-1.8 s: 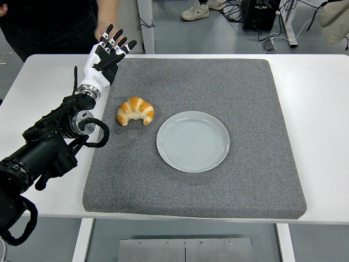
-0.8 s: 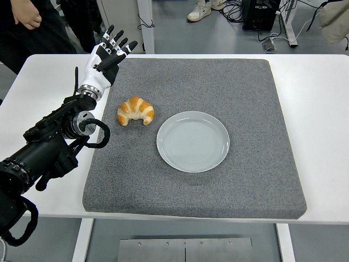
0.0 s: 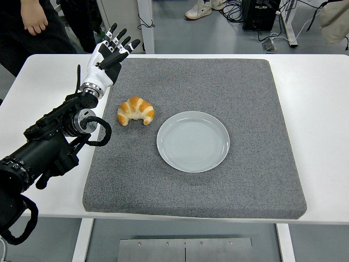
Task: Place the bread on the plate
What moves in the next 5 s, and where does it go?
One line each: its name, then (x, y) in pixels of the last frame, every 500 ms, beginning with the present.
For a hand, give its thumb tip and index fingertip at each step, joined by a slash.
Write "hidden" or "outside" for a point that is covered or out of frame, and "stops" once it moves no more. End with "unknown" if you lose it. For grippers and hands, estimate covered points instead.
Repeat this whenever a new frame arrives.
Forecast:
croissant bread: (136, 110) (136, 110) (136, 110) (136, 110) (136, 110) (136, 110) (136, 110) (136, 110) (138, 106) (134, 78) (149, 45)
black and white robot hand: (139, 41)/(116, 24) (143, 32)/(120, 10) (141, 59)/(125, 20) (124, 99)/(127, 53) (132, 110)/(136, 66) (139, 119)/(144, 77) (141, 124)/(147, 83) (145, 121)/(152, 88) (145, 115)/(153, 97) (142, 87)/(151, 69) (158, 55)/(168, 35)
human hand: (26, 28)/(34, 35) (26, 31)/(33, 32) outside outside outside outside (40, 31)/(38, 36) (40, 28)/(38, 35) (38, 31)/(37, 37) (43, 34)/(39, 37) outside

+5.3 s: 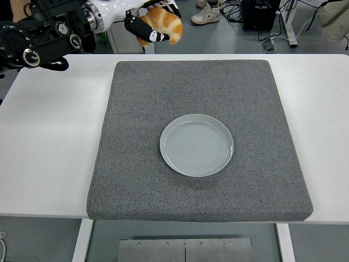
croissant bread: (160, 26) (225, 49) (235, 84) (216, 120) (205, 134) (196, 135) (198, 134) (202, 131) stops
black and white robot hand: (168, 37)/(181, 16) (233, 61)/(249, 40) (242, 96)/(259, 78) (222, 132)/(237, 116) (211, 145)/(225, 130) (202, 145)/(215, 130) (204, 145)/(219, 124) (207, 143)/(225, 110) (210, 128)/(223, 87) (214, 87)/(215, 38) (176, 44)/(158, 13)
human hand: outside (36, 34)/(33, 39) (16, 30)/(13, 35) (48, 22)/(46, 29) (50, 21)/(48, 28) (45, 31)/(42, 37) (46, 33)/(43, 39) (48, 34)/(45, 40) (46, 35)/(43, 40) (49, 34)/(46, 39) (51, 33)/(49, 39)

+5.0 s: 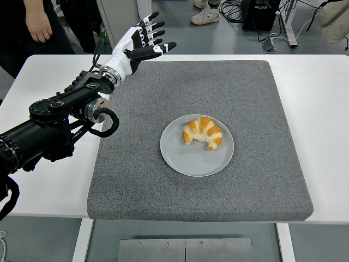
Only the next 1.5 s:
black and white robot hand: (176, 44)/(158, 13) (143, 45)/(123, 21) (138, 49)/(112, 26) (133, 47)/(107, 28)

